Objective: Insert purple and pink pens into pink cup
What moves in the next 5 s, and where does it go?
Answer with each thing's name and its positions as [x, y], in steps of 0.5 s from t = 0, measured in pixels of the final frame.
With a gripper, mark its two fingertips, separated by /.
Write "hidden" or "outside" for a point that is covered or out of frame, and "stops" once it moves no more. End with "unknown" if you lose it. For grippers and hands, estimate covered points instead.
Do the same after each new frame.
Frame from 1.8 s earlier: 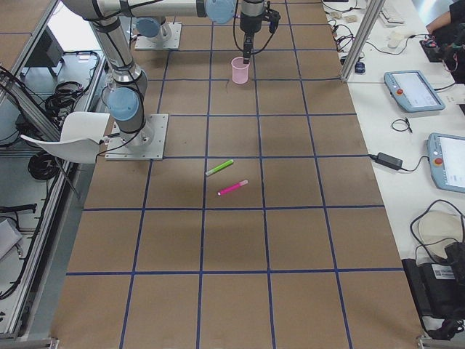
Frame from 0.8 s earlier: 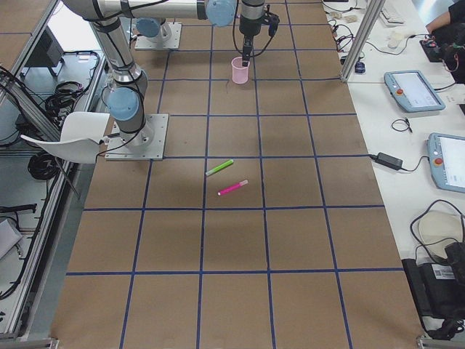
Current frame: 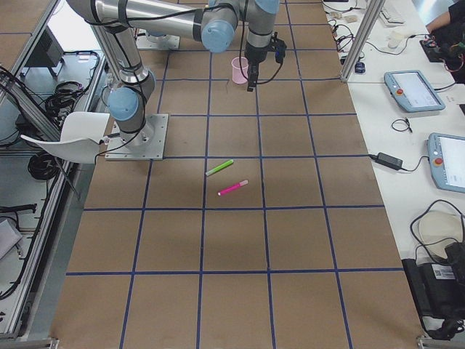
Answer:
pink pen: [232, 188] [232, 188] [232, 188] [232, 188] [232, 188] [232, 188] [229, 189] [236, 169] [247, 132] [259, 93] [247, 76]
robot's left gripper: outside/[237, 3] outside/[236, 8] [243, 6]/[238, 14] [241, 12]/[236, 18] [240, 13]/[235, 19] [238, 14]/[234, 20] [238, 15]/[233, 20] [238, 16]/[235, 19] [238, 16]/[237, 18] [242, 14]/[240, 16] [247, 10]/[246, 11]
robot's right gripper: [248, 87]/[251, 105] [243, 136]/[253, 156] [232, 163]/[245, 180] [224, 175]/[236, 192] [223, 182]/[234, 198] [225, 189]/[229, 195] [222, 192]/[224, 195] [228, 176]/[230, 179] [247, 128]/[249, 131] [252, 89]/[255, 91] [244, 73]/[247, 74]

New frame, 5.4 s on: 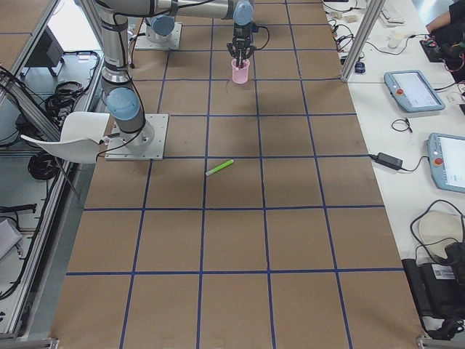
robot's left gripper: [250, 6]/[249, 7] [253, 0]/[252, 2] outside/[254, 1] outside outside outside [260, 3]/[260, 4] [260, 18]/[259, 20] [257, 34]/[256, 36] [253, 45]/[252, 47] [251, 50]/[250, 52]
robot's right gripper: [238, 68]/[241, 68] [233, 64]/[236, 64] [234, 65]/[238, 64] [235, 63]/[239, 62] [232, 59]/[248, 57] [242, 57]/[257, 62] [252, 57]/[257, 70] [254, 53]/[254, 67] [252, 53]/[251, 67] [248, 51]/[247, 65] [246, 49]/[245, 63]

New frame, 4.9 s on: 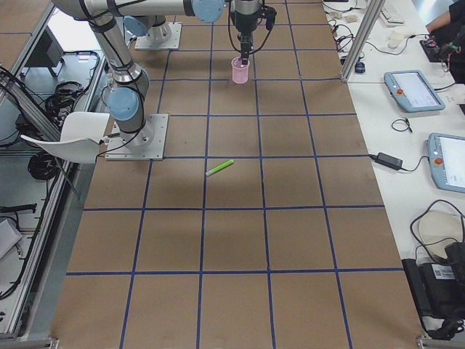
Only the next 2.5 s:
robot's left gripper: [251, 50]/[251, 51] [250, 52]/[250, 54] [256, 42]/[251, 50] [262, 13]/[259, 21] outside outside

